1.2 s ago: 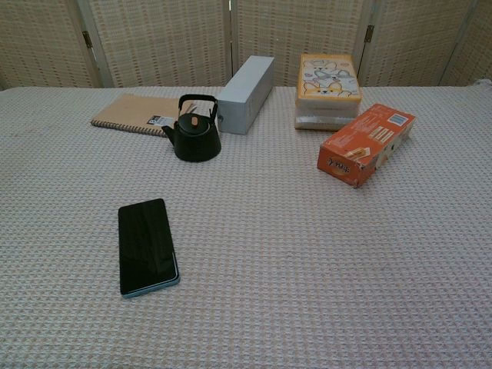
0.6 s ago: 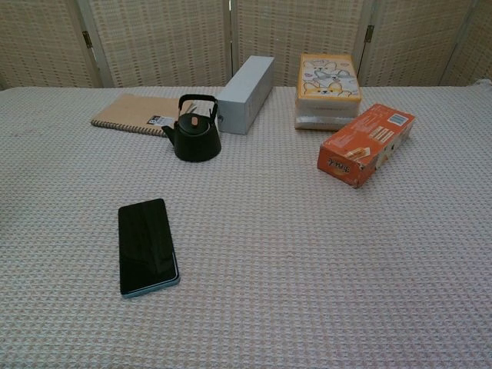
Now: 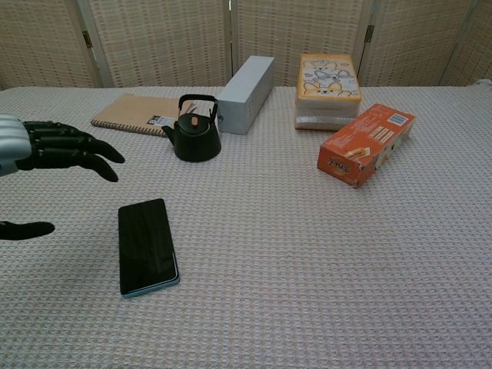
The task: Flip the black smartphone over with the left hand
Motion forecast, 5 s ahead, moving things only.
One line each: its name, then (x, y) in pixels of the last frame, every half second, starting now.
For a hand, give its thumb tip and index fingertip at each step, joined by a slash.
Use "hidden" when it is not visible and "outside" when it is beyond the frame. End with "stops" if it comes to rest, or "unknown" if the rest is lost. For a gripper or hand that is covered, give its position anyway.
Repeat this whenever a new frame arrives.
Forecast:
black smartphone with blue back: (146, 246) (146, 246) (146, 246) (146, 246) (146, 246) (148, 246) (154, 244) (161, 227) (161, 207) (157, 191) (143, 199)
left robot hand: (54, 228)/(117, 181) (111, 258)/(181, 228) (120, 269)/(187, 245) (114, 279)/(182, 255) (121, 282)/(186, 259) (125, 283)/(185, 263) (136, 280)/(195, 248) (146, 250)/(200, 208) (146, 212)/(189, 168) (138, 182)/(169, 138) (114, 164)/(135, 147)

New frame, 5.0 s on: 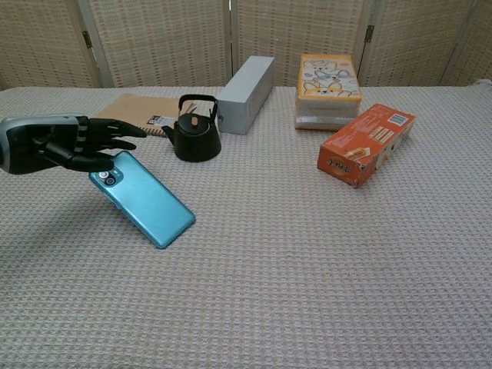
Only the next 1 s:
black smartphone with blue back: (143, 199) (146, 213) (146, 213)
left robot hand: (114, 164)/(135, 147) (108, 145)/(112, 125) (49, 146)/(42, 113)

